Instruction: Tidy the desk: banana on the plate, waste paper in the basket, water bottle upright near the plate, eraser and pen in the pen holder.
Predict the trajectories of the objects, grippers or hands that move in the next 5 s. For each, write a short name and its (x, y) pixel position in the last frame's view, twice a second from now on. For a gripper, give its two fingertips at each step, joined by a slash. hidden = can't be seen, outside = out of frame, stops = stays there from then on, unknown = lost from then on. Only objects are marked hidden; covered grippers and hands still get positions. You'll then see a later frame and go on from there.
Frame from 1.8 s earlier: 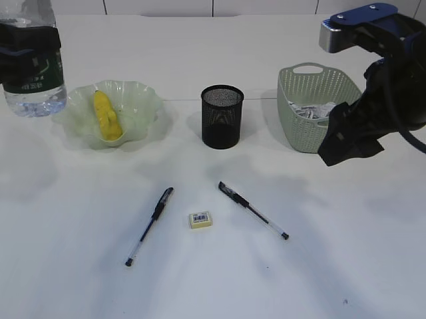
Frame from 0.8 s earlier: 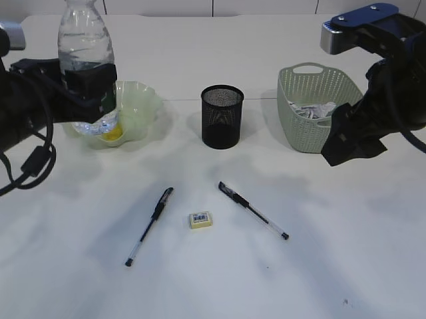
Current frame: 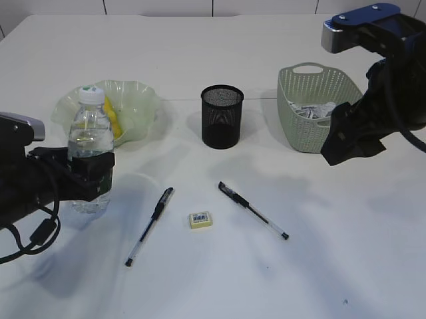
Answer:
clear water bottle with green label: (91, 152) (103, 154) (108, 151) (105, 152) (97, 159) (89, 168) (89, 166) stops
robot's left gripper: (89, 152)/(109, 156) (101, 157)/(120, 161) (107, 154)/(125, 157) (101, 156)/(122, 159) (95, 164)/(121, 169) (91, 161)/(119, 166) (77, 141)/(109, 147) (57, 97)/(93, 104) (23, 48)/(62, 53) outside outside
robot's right gripper: (329, 158)/(362, 137) (329, 158)/(362, 138) (329, 158)/(362, 138) (328, 156)/(361, 136) (325, 151)/(358, 131) (325, 151)/(358, 131) (325, 151)/(358, 131) (325, 151)/(358, 131) (328, 151)/(362, 130) (312, 158)/(345, 140) (276, 138)/(311, 130)

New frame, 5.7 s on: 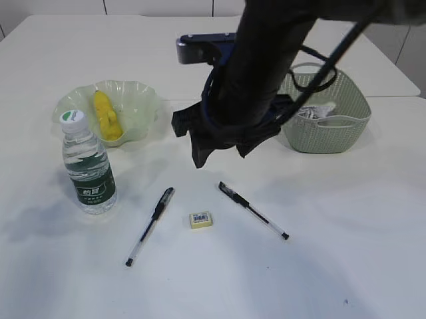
small yellow eraser: (200, 219) (200, 219) (200, 219) (200, 219) (200, 219) (203, 219) (205, 214) (224, 171) (261, 136) (277, 108) (249, 74)
robot's right gripper: (199, 161)/(235, 152) (181, 193)/(216, 186) (181, 208)/(215, 203) (184, 221)/(218, 214) (185, 225)/(218, 219) (191, 225)/(209, 221) (195, 222)/(210, 218) (213, 175)/(226, 168) (249, 139)/(263, 133) (270, 108)/(284, 106) (238, 71)/(252, 70)

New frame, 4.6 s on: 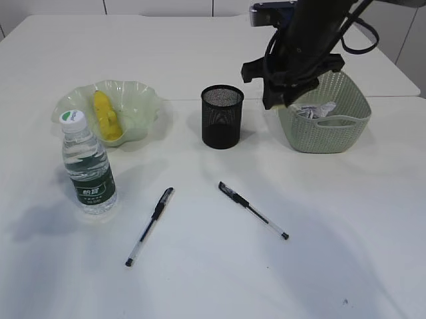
small yellow eraser: (278, 104) (246, 71) hidden hidden (228, 135) (228, 135) (228, 135) (228, 135) (228, 135) hidden hidden
robot's right gripper: (265, 104)/(279, 102) (235, 73)/(249, 72) (219, 86)/(231, 86) (214, 89)/(226, 89) (211, 86)/(228, 86) (208, 96)/(226, 96) (238, 84)/(259, 83) (268, 68)/(290, 65) (286, 179)/(306, 169) (246, 203)/(262, 189) (223, 194)/(238, 181)

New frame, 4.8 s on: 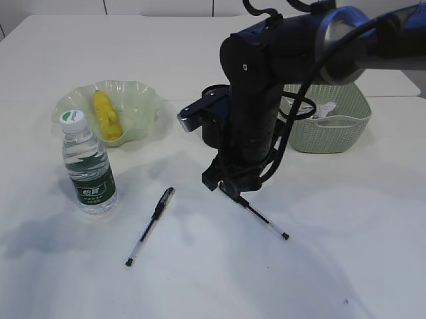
black gel pen: (253, 210) (253, 210) (253, 210) (253, 210) (253, 210) (251, 214) (250, 211) (251, 179) (245, 132) (238, 83) (236, 60)
robot's right gripper: (233, 194)/(249, 180) (222, 198)/(237, 186) (230, 192)/(245, 180) (234, 200)/(248, 190) (234, 212)/(248, 202) (238, 208)/(242, 206) (240, 209)/(242, 207) (236, 164)/(238, 163) (248, 147)/(251, 145) (233, 76)/(236, 75) (233, 61)/(236, 61)

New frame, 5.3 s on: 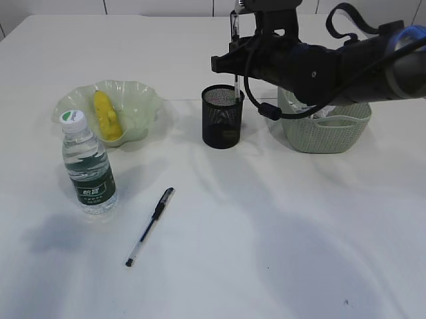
black gel pen: (236, 56) (222, 55) (220, 71) (218, 74) (217, 89) (217, 103) stops
robot's right gripper: (233, 52)/(235, 52) (219, 49)/(221, 49) (218, 65)/(220, 64) (214, 65)/(217, 65) (214, 73)/(217, 72) (210, 74)/(220, 71) (210, 63)/(220, 61) (217, 60)/(229, 57) (258, 119)/(271, 115) (311, 161)/(324, 153) (360, 178)/(374, 173)

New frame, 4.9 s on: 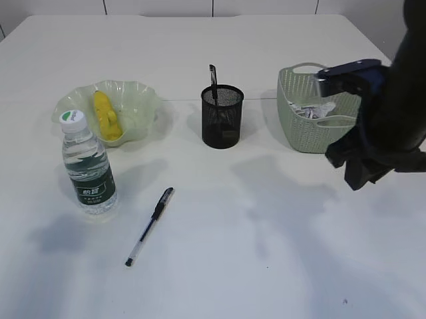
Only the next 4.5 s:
robot's left gripper: outside outside/(12, 143) (86, 147)/(113, 146) (104, 120)/(132, 119) (123, 143)/(156, 146) (147, 162)/(178, 171) (162, 177)/(189, 184) (160, 183)/(186, 190) (156, 196)/(182, 203) (151, 199)/(176, 204)
robot's right gripper: (352, 184)/(366, 178) (364, 173)/(379, 168) stops

